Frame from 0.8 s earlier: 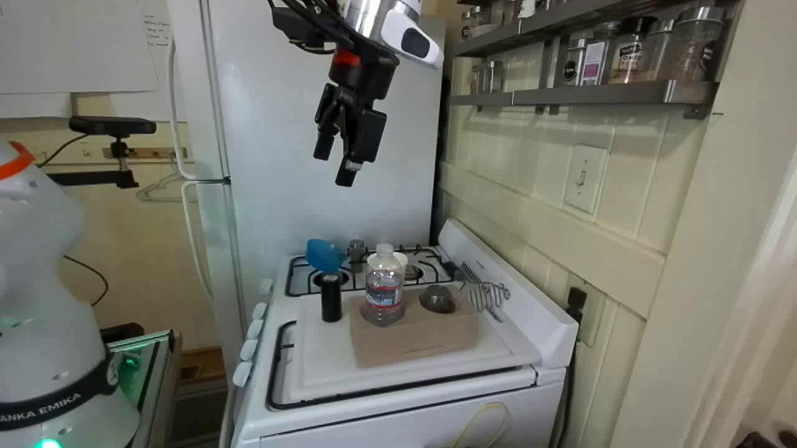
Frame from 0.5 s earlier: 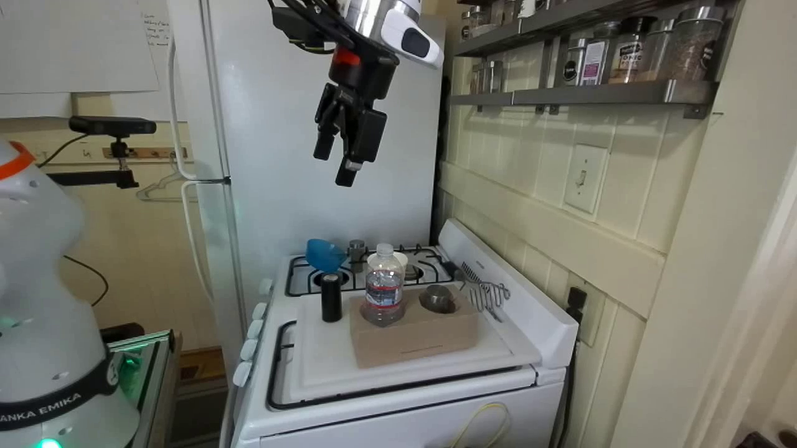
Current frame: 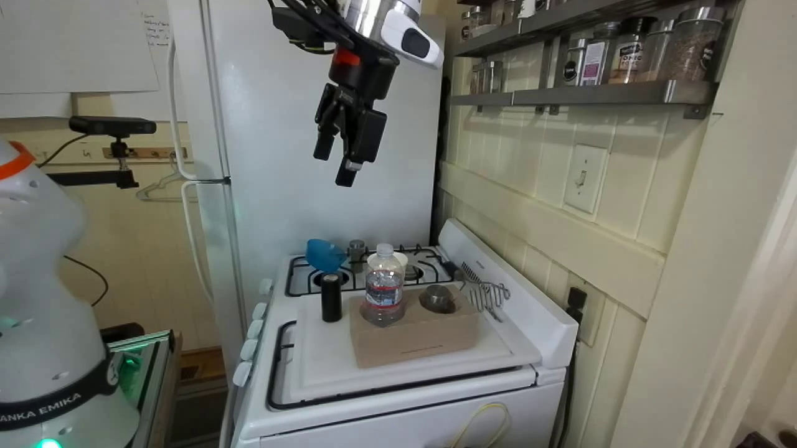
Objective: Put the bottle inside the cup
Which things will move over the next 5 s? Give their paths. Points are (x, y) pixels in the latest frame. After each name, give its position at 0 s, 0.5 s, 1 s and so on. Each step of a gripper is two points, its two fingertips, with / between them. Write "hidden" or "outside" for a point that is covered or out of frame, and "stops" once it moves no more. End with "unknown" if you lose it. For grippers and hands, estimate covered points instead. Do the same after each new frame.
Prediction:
clear plastic water bottle: (384, 299) (384, 299) (384, 299) (384, 299) (384, 299) (384, 299) (384, 299) (384, 299) (384, 299) (387, 292) (392, 273)
gripper: (342, 186)/(321, 162) (376, 190)/(348, 172) (377, 225)/(353, 204) (373, 243)/(352, 219) (389, 250)/(367, 228) (407, 248)/(385, 227) (404, 250)/(382, 230) (391, 262)/(376, 245) (387, 260)/(380, 253) (389, 256)/(382, 249) (394, 230)/(386, 225)

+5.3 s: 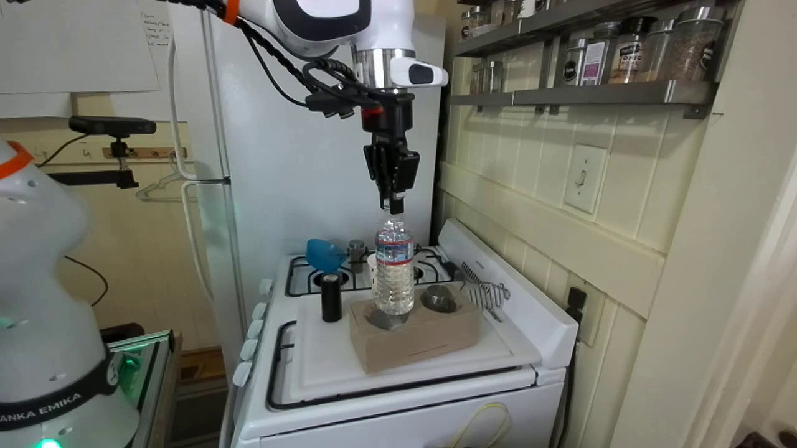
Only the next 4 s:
clear plastic water bottle: (394, 260) (405, 215) (400, 194) (390, 202) (385, 212) (386, 226) (386, 242) (382, 255) (384, 259)
gripper: (397, 214)/(388, 209) (409, 165)/(398, 164) (399, 151)/(387, 150) (395, 162)/(383, 161) (389, 172)/(378, 171) (393, 185)/(381, 183) (393, 202)/(381, 200) (388, 225)/(376, 221) (405, 214)/(375, 208)

